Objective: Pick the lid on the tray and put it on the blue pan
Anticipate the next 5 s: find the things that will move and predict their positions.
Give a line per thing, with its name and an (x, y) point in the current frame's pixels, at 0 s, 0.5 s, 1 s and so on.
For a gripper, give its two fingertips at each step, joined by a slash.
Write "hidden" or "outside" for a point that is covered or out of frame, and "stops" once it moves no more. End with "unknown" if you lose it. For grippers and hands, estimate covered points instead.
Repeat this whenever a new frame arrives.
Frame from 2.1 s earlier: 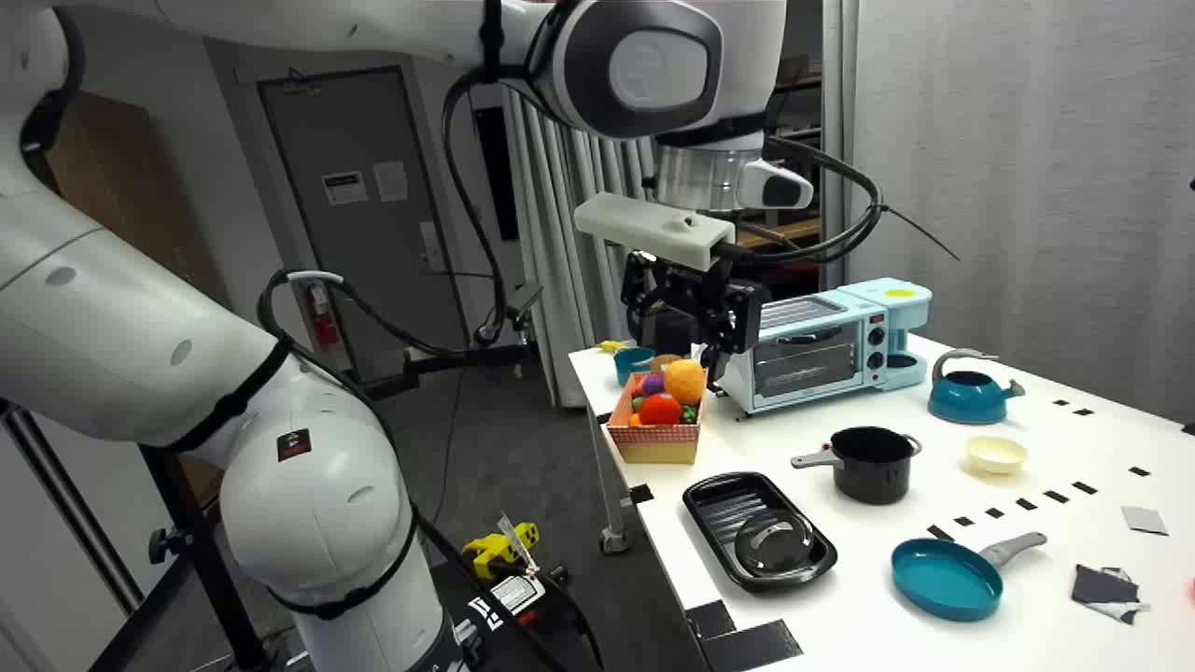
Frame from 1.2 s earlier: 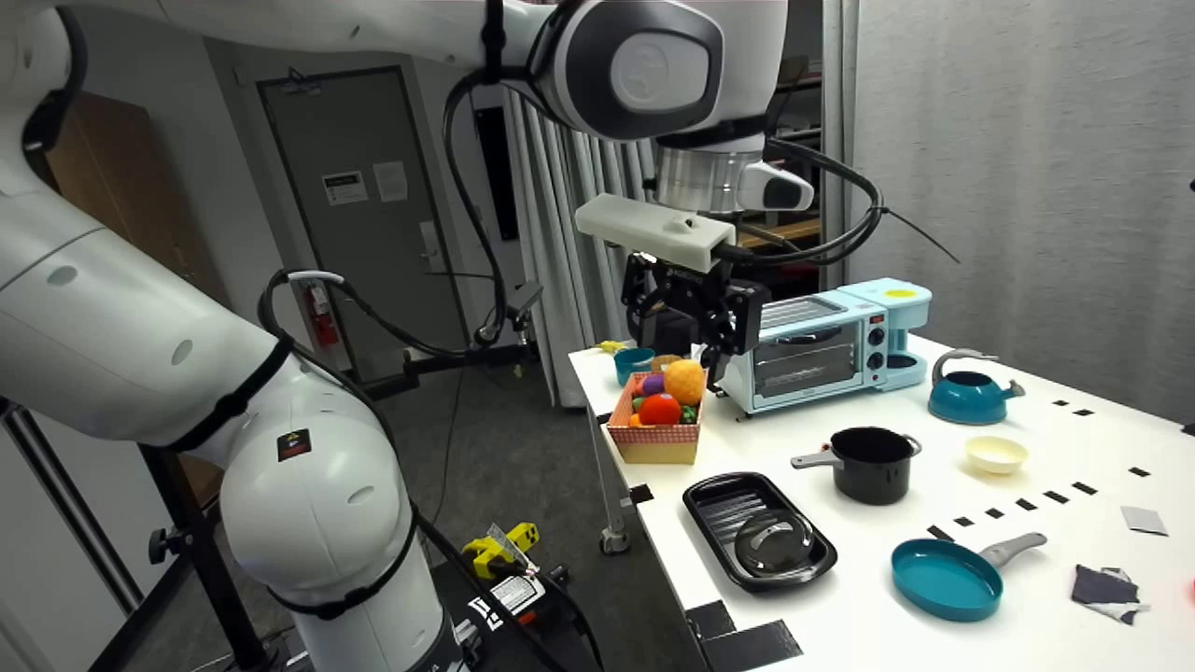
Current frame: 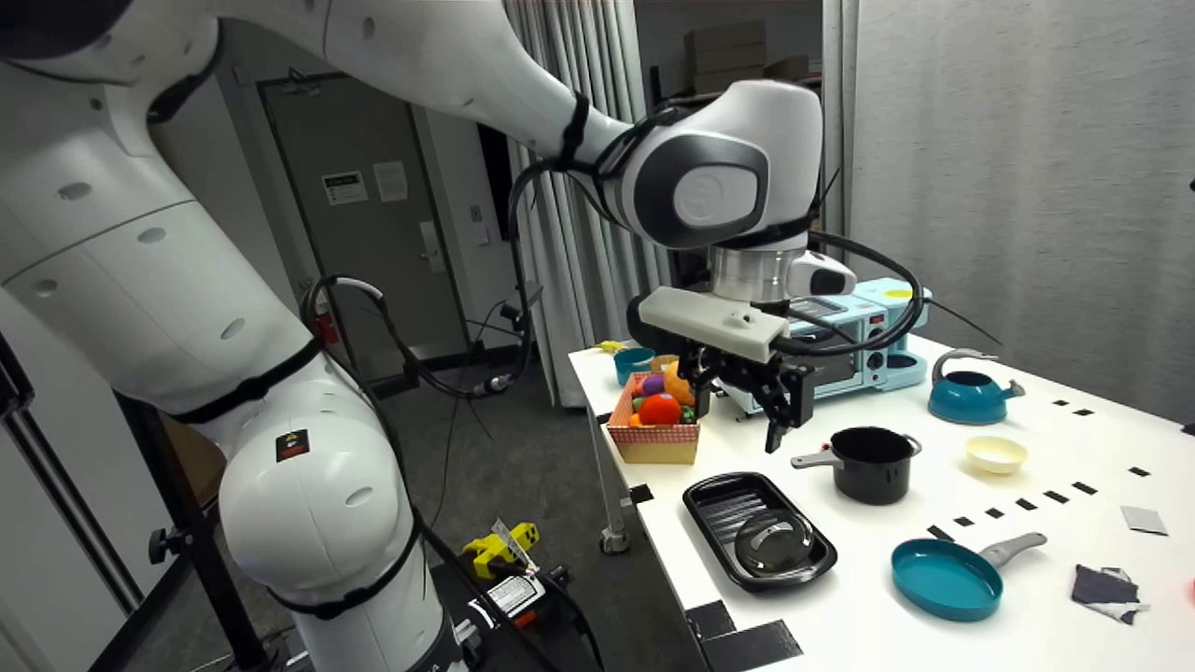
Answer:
gripper: (771, 448)/(705, 417) (782, 496)/(718, 466) (781, 517)/(720, 493) (780, 519)/(719, 496) (780, 520)/(720, 496) (798, 524)/(744, 496) (793, 540)/(749, 507) (795, 549)/(756, 512) (790, 553)/(757, 519) (783, 540)/(771, 526) (780, 536)/(773, 528)

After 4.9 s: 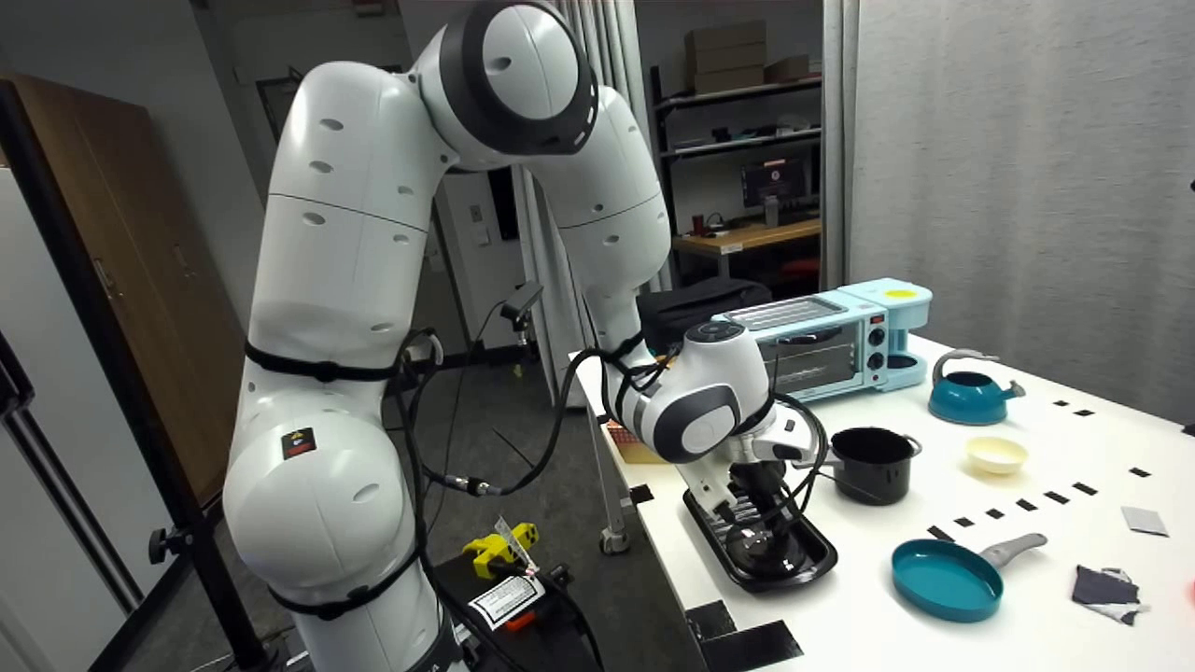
glass lid with black knob: (764, 547) (774, 532) (805, 487) (849, 469) (921, 505) (958, 536) (954, 552) (940, 546) (931, 537) (944, 555) (950, 568)
gripper: (779, 536)/(773, 528) (779, 533)/(774, 525) (793, 484)/(787, 477) (875, 449)/(869, 441) (971, 484)/(963, 475) (976, 534)/(967, 524) (975, 550)/(965, 541) (959, 543)/(951, 535) (946, 522)/(937, 513) (965, 551)/(956, 542) (973, 561)/(964, 552)

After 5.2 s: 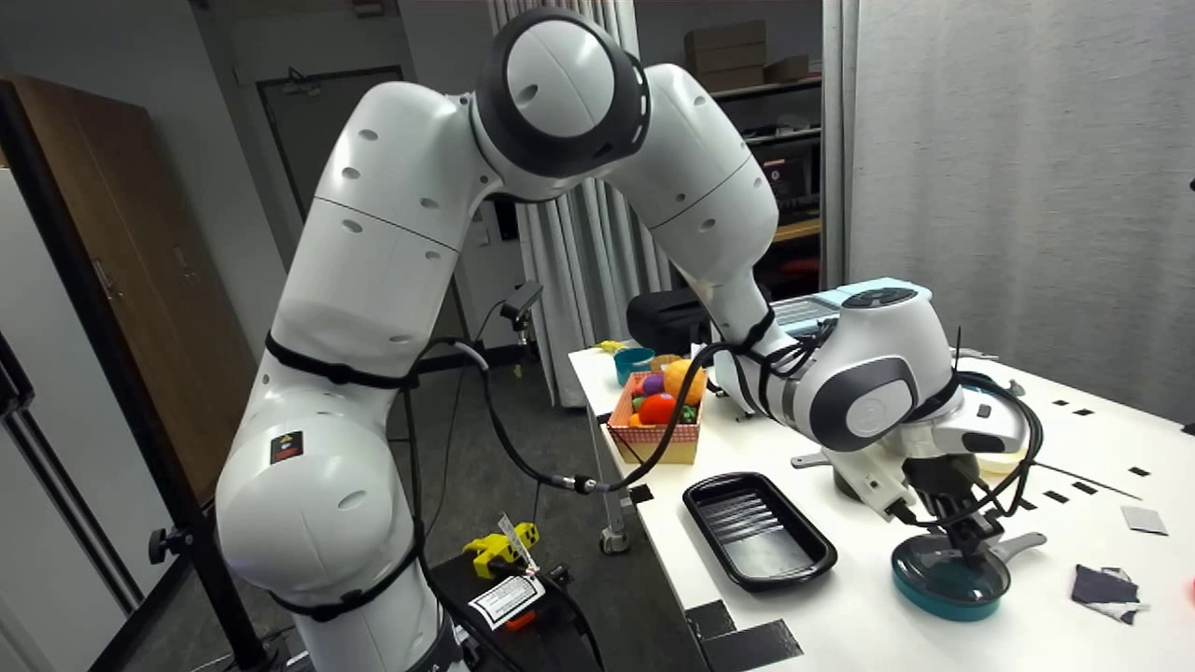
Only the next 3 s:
gripper: (972, 560)/(962, 551) (974, 563)/(964, 554) (986, 574)/(949, 541) (972, 546)/(924, 504) (921, 475)/(877, 440) (888, 437)/(845, 403) (881, 436)/(838, 402)

